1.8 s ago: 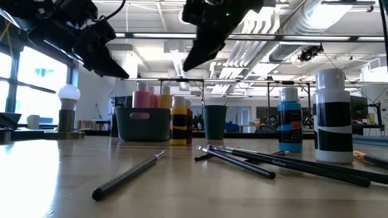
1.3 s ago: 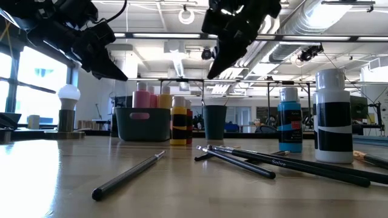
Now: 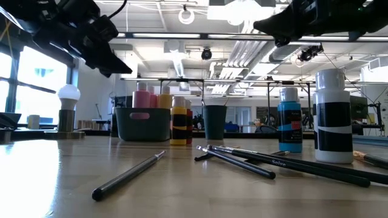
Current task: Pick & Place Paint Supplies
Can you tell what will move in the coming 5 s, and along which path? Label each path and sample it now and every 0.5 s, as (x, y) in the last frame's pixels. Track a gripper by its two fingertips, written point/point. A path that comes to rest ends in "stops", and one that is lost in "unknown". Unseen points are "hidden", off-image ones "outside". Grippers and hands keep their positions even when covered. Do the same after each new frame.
robot's left gripper: (132, 72)/(132, 72) (149, 84)/(149, 84) (137, 77)/(137, 77) (139, 75)/(139, 75) (142, 75)/(142, 75) (146, 84)/(148, 83) (158, 100)/(165, 92) (173, 108)/(181, 105) (178, 107)/(186, 104) (179, 105)/(187, 102) (180, 105)/(186, 102)
robot's right gripper: (254, 27)/(254, 27) (255, 34)/(255, 34) (256, 34)/(256, 34) (274, 16)/(274, 17) (277, 21)/(277, 21) (277, 23)/(277, 23) (276, 25)/(276, 25) (276, 27)/(276, 27) stops

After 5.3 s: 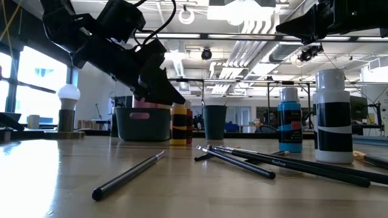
small yellow paint bottle with black label: (178, 121) (178, 121) (177, 121) (168, 107) (156, 76) (154, 68) (158, 79) (160, 100) (163, 115) (164, 119) (164, 119)
robot's left gripper: (181, 104)/(186, 102) (181, 105)/(184, 104) (180, 105)/(184, 104) (172, 96)/(175, 95) (157, 53)/(160, 48) (151, 54)/(156, 53) (157, 68)/(164, 68) (162, 88)/(169, 88) (163, 100)/(170, 101) (165, 102)/(172, 102) (164, 107)/(171, 108)

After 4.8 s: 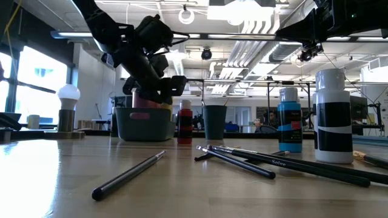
robot's left gripper: (164, 102)/(171, 103) (164, 109)/(171, 110) (164, 109)/(171, 110) (162, 110)/(172, 112) (161, 109)/(174, 112) (167, 106)/(180, 108) (164, 103)/(177, 107) (165, 94)/(177, 98) (154, 62)/(166, 69) (158, 54)/(168, 62) (181, 68)/(185, 65)

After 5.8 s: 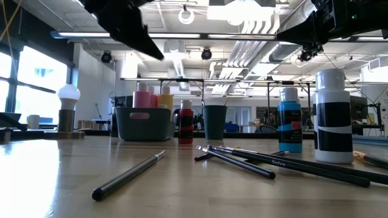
robot's left gripper: (164, 58)/(163, 57) (138, 28)/(135, 25) (121, 32)/(121, 28) (107, 47)/(112, 46) (105, 55)/(113, 56) (110, 62)/(118, 63) (109, 64)/(118, 65) (108, 60)/(118, 61) (106, 70)/(116, 70) (107, 93)/(117, 91) (109, 102)/(119, 100)

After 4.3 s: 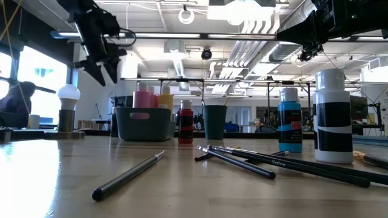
robot's left gripper: (104, 86)/(115, 84) (109, 99)/(120, 97) (108, 107)/(119, 105) (110, 112)/(121, 111) (112, 111)/(123, 110) (110, 115)/(121, 114) (115, 115)/(126, 113) (113, 116)/(123, 114) (113, 116)/(121, 115) stops

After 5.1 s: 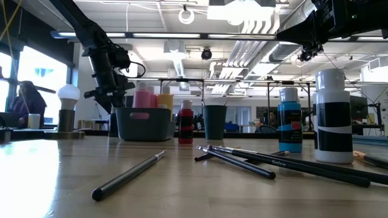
dark green paint bottle: (114, 119) (116, 93) (119, 66) (123, 45) (134, 53) (136, 73) (145, 86) (147, 96) (133, 101) (135, 103) (136, 104)
robot's left gripper: (112, 115)/(118, 115) (111, 97)/(118, 96) (112, 61)/(117, 58) (118, 39)/(122, 33) (131, 45)/(135, 40) (135, 65)/(141, 63) (143, 76)/(150, 75) (146, 83)/(153, 83) (131, 88)/(138, 89) (125, 89)/(132, 91) (137, 100)/(144, 100)

